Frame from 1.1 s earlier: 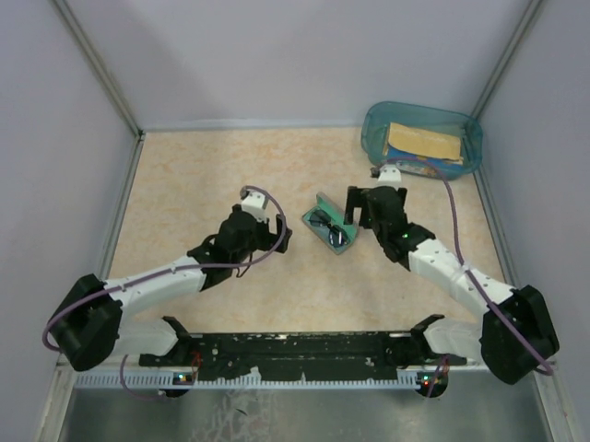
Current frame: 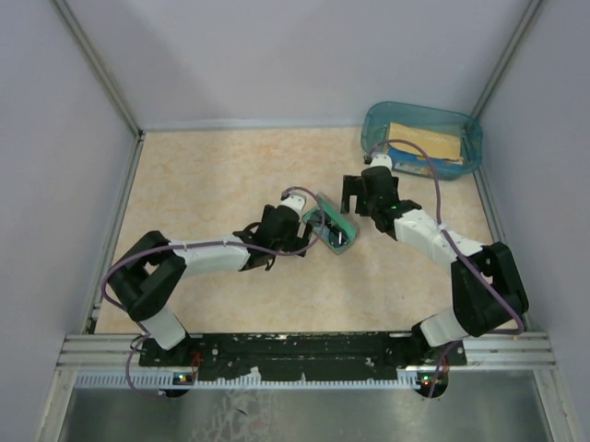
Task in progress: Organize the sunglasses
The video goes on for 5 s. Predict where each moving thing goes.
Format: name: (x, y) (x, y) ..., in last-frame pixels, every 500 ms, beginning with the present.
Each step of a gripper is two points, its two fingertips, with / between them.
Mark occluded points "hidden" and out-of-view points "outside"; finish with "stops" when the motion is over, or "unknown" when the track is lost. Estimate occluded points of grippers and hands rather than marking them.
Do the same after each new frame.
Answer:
grey glasses case with green lining: (331, 224) (330, 224) (328, 225) (320, 228) stops
dark sunglasses: (329, 228) (328, 228) (326, 229) (318, 233) stops
robot's right gripper: (346, 202)/(376, 202) (346, 206)/(377, 206) (344, 212)/(374, 212) (336, 220)/(366, 218) (337, 219)/(367, 218) (336, 215)/(366, 213) (332, 216)/(363, 214) (330, 218)/(360, 216) (327, 216)/(357, 213) (323, 215)/(353, 211) (321, 216)/(351, 212)

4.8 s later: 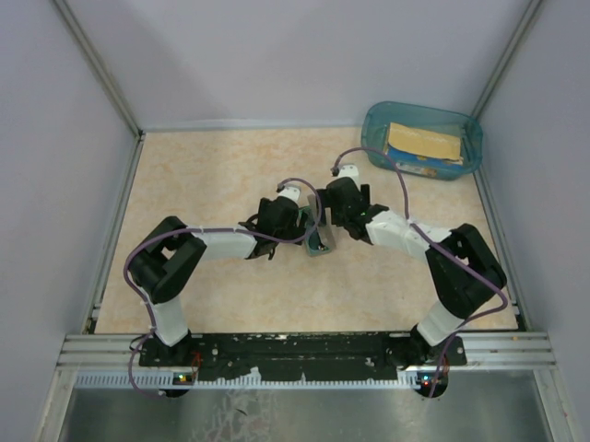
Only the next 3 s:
robot's left gripper: (274, 222)/(301, 230) (275, 223)/(302, 231) (274, 224)/(301, 232) (248, 226)/(277, 230) (233, 234)/(261, 235) (224, 242)/(251, 241) (224, 242)/(251, 241)
robot's right gripper: (322, 215)/(352, 212) (315, 221)/(345, 217) (314, 224)/(343, 220) (340, 219)/(370, 220) (368, 223)/(398, 230) (377, 232)/(406, 239) (377, 234)/(407, 241)

